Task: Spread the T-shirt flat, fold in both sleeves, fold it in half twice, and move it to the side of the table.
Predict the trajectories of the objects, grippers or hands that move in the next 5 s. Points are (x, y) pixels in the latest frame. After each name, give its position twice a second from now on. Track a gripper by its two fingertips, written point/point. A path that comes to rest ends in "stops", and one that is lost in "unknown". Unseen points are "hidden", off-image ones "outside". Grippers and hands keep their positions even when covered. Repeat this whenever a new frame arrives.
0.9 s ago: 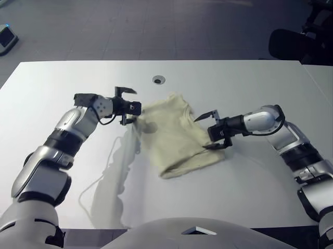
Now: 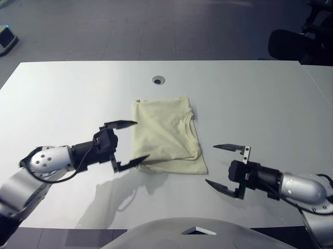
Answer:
pale yellow T-shirt: (167, 137) (167, 137) (167, 137) (166, 137) (166, 139) (169, 145) (171, 166) (170, 158) (169, 152) (168, 147) (169, 143)
left gripper: (137, 122)/(149, 155) (137, 155)/(139, 186) (139, 152)/(139, 171) (142, 161)/(142, 165) (145, 160)/(144, 165) (143, 167)/(142, 169) (142, 192)/(141, 196) (142, 166)/(143, 172) (141, 153)/(141, 157) (141, 140)/(140, 142) (146, 128)/(148, 141)
right gripper: (213, 146)/(205, 179) (215, 154)/(208, 187) (203, 152)/(203, 182) (194, 144)/(197, 164) (194, 154)/(197, 158) (197, 166)/(199, 168) (210, 184)/(211, 191) (207, 158)/(206, 166) (197, 142)/(197, 147) (188, 126)/(189, 128) (185, 117)/(183, 127)

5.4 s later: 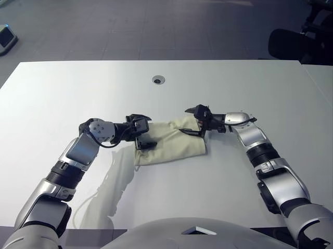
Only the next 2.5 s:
pale yellow T-shirt: (170, 141) (169, 139) (167, 136) (167, 135) (181, 132) (235, 128)
left gripper: (152, 120)/(157, 143) (145, 87)/(153, 115) (138, 55)/(150, 87) (128, 43)/(145, 73) (112, 32)/(135, 62) (108, 48)/(132, 74)
right gripper: (185, 111)/(179, 130) (181, 102)/(172, 122) (178, 93)/(166, 115) (169, 106)/(157, 126) (187, 121)/(177, 140) (244, 118)/(231, 135)

